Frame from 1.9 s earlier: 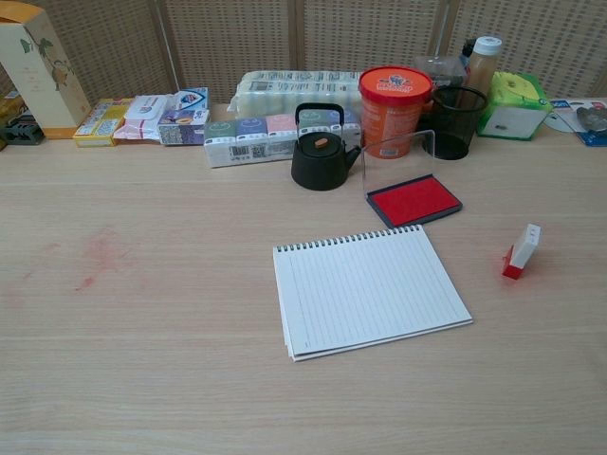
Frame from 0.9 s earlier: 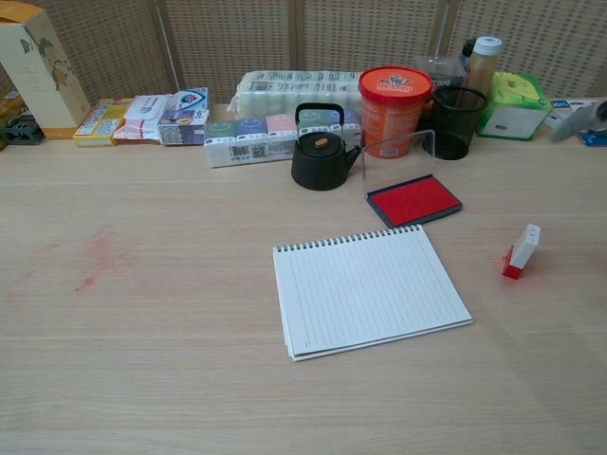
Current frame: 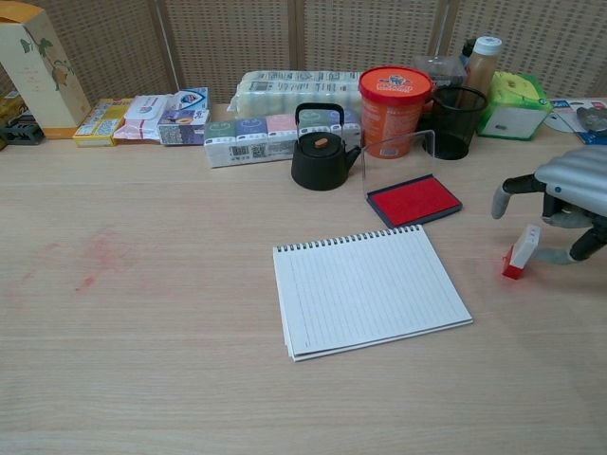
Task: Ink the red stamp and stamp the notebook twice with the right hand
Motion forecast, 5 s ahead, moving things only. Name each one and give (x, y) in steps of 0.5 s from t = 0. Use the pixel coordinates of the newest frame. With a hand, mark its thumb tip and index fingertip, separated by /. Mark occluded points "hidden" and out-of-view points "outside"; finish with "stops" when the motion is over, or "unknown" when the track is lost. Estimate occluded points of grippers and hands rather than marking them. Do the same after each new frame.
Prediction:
red and white stamp: (522, 252) (522, 252) (515, 248) (513, 248) (512, 249) (513, 250) (515, 250) (516, 247) (514, 243) (512, 241) (506, 232)
right robot hand: (531, 253)/(496, 216) (543, 253)/(503, 218) (523, 244)/(493, 209) (515, 246)/(497, 223) (512, 247)/(501, 231) (521, 250)/(506, 235) (528, 251)/(513, 237) (526, 246)/(515, 236) (520, 241)/(512, 232) (518, 238)/(512, 229) (512, 230)/(505, 221)

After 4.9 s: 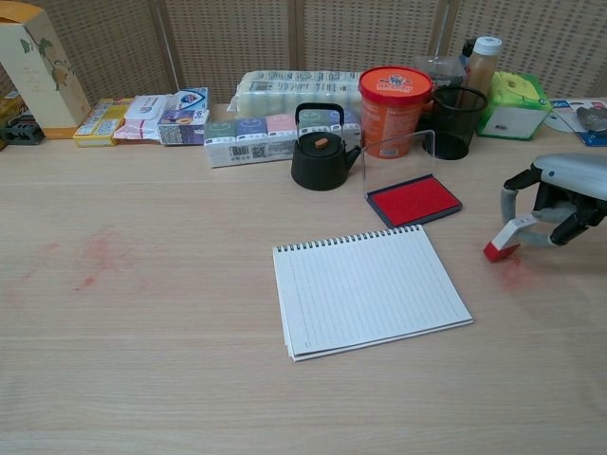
red and white stamp: (510, 238) (487, 210) (460, 190) (435, 182) (416, 182) (400, 187) (396, 191) (397, 192) (395, 191) (385, 170) (373, 197)
right robot hand: (517, 236)/(510, 227) (491, 208)/(484, 198) (464, 187)/(454, 177) (439, 175)/(429, 166) (420, 172)/(414, 163) (403, 177)/(398, 168) (398, 183)/(393, 173) (401, 187)/(394, 177) (400, 183)/(393, 173) (393, 160)/(384, 150) (382, 186)/(366, 176)

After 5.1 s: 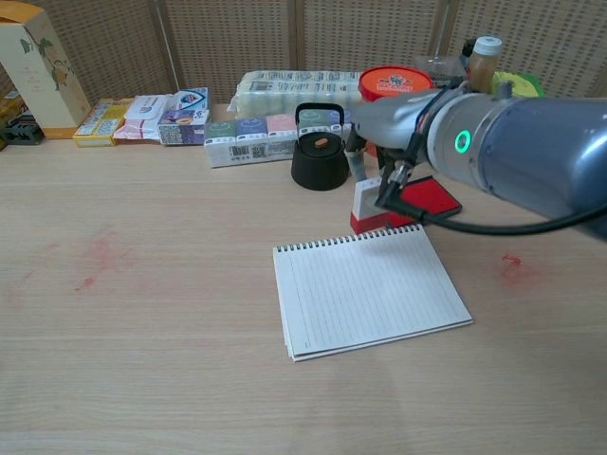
red and white stamp: (370, 205) (388, 219) (401, 218) (408, 217) (399, 221) (396, 227) (395, 232) (395, 234) (396, 233) (396, 234) (383, 216)
right robot hand: (379, 193)/(362, 184) (396, 210)/(379, 200) (410, 210)/(394, 200) (416, 209)/(402, 198) (409, 214)/(395, 202) (406, 221)/(392, 208) (405, 227)/(390, 215) (403, 232)/(389, 218) (406, 233)/(392, 218) (406, 234)/(391, 219) (395, 209)/(377, 195)

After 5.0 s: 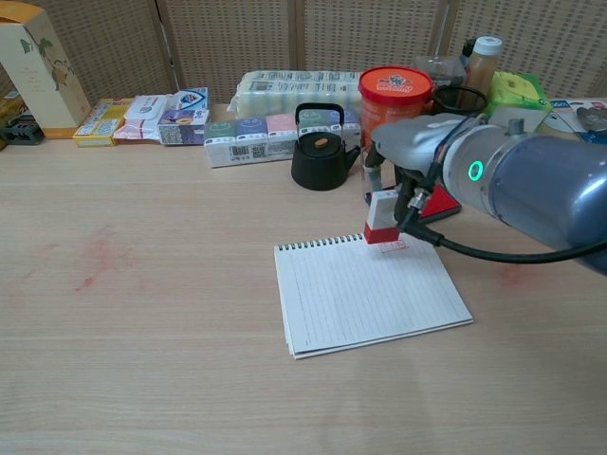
red and white stamp: (383, 216) (359, 204) (352, 221) (346, 234) (341, 238) (341, 244) (341, 245) (341, 245) (341, 249) (341, 196) (431, 174)
right robot hand: (395, 209)/(377, 195) (370, 194)/(353, 183) (363, 214)/(346, 201) (356, 228)/(340, 215) (352, 233)/(337, 220) (351, 240)/(336, 226) (352, 243)/(336, 227) (351, 242)/(335, 227) (351, 246)/(336, 233) (352, 186)/(336, 174) (440, 166)/(426, 155)

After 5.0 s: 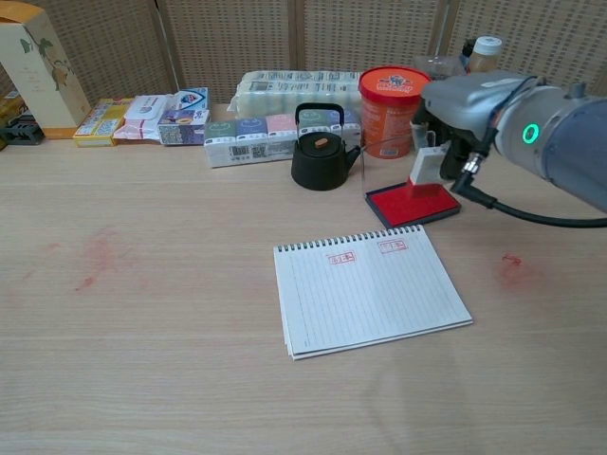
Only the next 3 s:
red and white stamp: (428, 172) (470, 202) (486, 209) (491, 214) (488, 219) stops
right robot hand: (437, 164)/(423, 153) (480, 197)/(466, 185) (496, 204)/(483, 192) (502, 210)/(490, 197) (502, 216)/(487, 198) (485, 205)/(471, 184) (550, 158)/(509, 85)

